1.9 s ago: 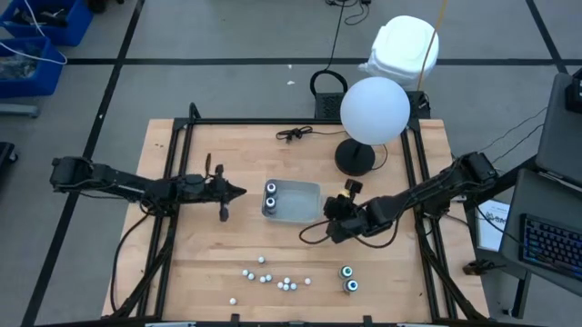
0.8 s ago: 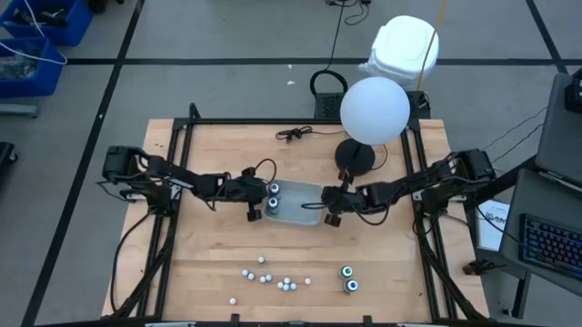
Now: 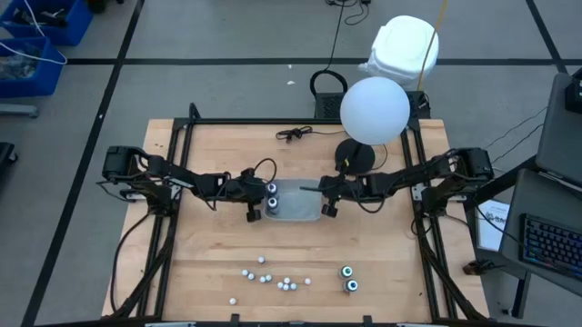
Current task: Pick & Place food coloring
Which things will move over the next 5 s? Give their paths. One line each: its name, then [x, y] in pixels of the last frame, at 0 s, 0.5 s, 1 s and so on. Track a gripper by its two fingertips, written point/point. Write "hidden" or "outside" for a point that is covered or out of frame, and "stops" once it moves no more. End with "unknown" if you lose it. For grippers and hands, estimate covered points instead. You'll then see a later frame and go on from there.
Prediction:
robot's left gripper: [270, 196]/[270, 197] [270, 196]/[270, 196] [269, 194]/[269, 196] [264, 195]/[265, 198] [260, 188]/[260, 190] [238, 192]/[239, 193] [230, 188]/[230, 188] stops
robot's right gripper: [318, 186]/[318, 186] [319, 186]/[319, 186] [320, 186]/[320, 186] [322, 187]/[322, 187] [333, 191]/[333, 191] [341, 199]/[341, 199] [350, 199]/[350, 199] [352, 203]/[352, 203] [349, 230]/[349, 230] [357, 294]/[357, 294] [356, 297]/[356, 294]

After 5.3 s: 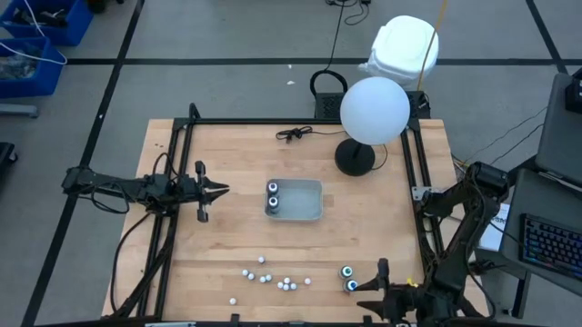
blue food coloring bottle: [350, 285] [350, 285] [350, 285] [350, 285] [350, 285] [350, 284] [350, 286] [350, 291] [349, 295] [343, 284] [338, 252]
robot's right gripper: [357, 305]/[355, 291] [354, 298]/[351, 283] [351, 298]/[348, 283] [351, 293]/[349, 280] [352, 294]/[350, 282] [351, 292]/[350, 282] [352, 290]/[350, 281] [351, 292]/[350, 284] [351, 300]/[348, 291] [350, 291]/[346, 282] [343, 241]/[341, 232]

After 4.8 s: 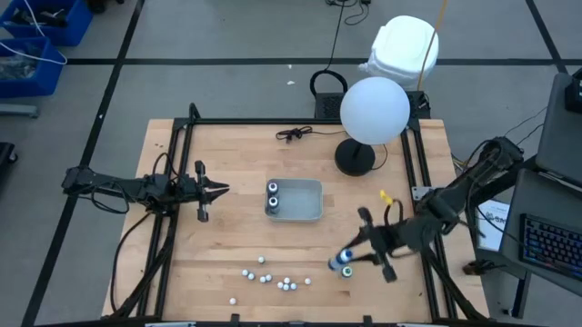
blue food coloring bottle: [340, 260] [334, 241] [328, 235] [322, 234] [306, 222] [292, 192] [286, 186] stops
robot's right gripper: [346, 258]/[343, 249] [337, 232]/[336, 224] [328, 235]/[327, 227] [326, 236]/[325, 228] [306, 221]/[306, 213] [289, 189]/[290, 181] [284, 184]/[285, 177] [282, 186]/[284, 179] [280, 185]/[282, 178] [278, 186]/[280, 174] [308, 208]/[308, 192]

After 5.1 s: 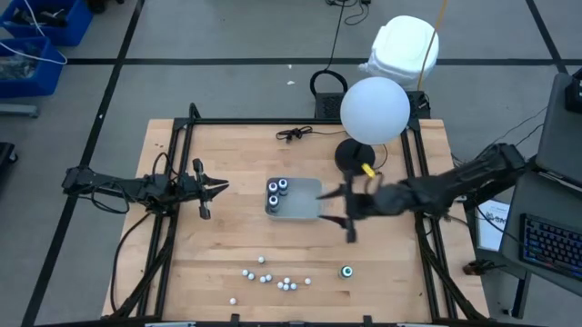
robot's left gripper: [229, 181]/[230, 185] [229, 181]/[230, 185] [229, 181]/[230, 185] [228, 174]/[229, 177] [226, 170]/[227, 173] stops
robot's right gripper: [318, 214]/[318, 199] [344, 235]/[344, 222] [352, 223]/[352, 221] [352, 222]/[352, 222] [352, 221]/[352, 218] [352, 228]/[352, 228] [352, 229]/[352, 227] [352, 225]/[352, 225] [352, 229]/[352, 229] [344, 239]/[343, 232] [348, 275]/[342, 257]

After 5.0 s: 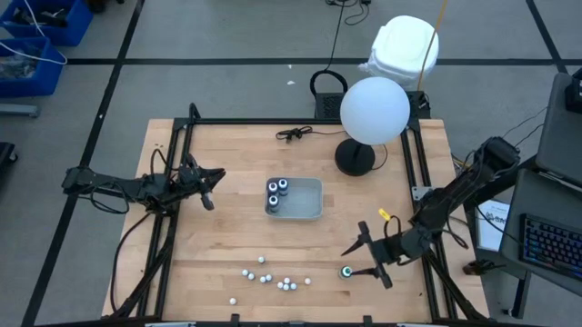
green food coloring bottle: [346, 272] [346, 272] [346, 272] [346, 273] [344, 273] [330, 258] [312, 240] [295, 222] [286, 203] stops
robot's right gripper: [348, 275]/[342, 257] [345, 281]/[339, 264] [344, 283]/[338, 267] [344, 281]/[340, 271] [343, 279]/[340, 271] [336, 270]/[333, 262] [316, 248]/[314, 240] [291, 221]/[291, 213] [281, 204]/[281, 197] [279, 200]/[280, 193] [279, 198]/[280, 192]

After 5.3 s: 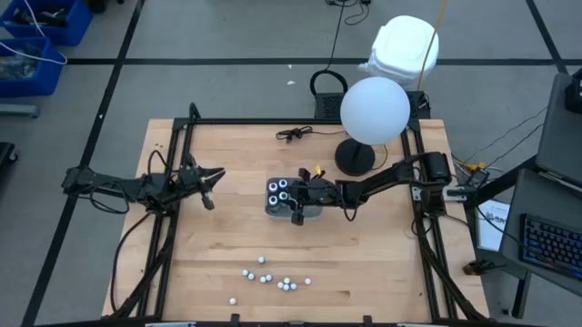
robot's left gripper: [225, 168]/[226, 171] [225, 168]/[226, 171] [225, 168]/[226, 171] [225, 168]/[226, 171] [229, 180]/[230, 183] [231, 192]/[231, 192] stops
robot's right gripper: [277, 197]/[278, 191] [276, 198]/[278, 189] [276, 198]/[278, 186] [288, 202]/[288, 193] [337, 205]/[337, 204] [358, 191]/[358, 191] [360, 189]/[360, 189] stops

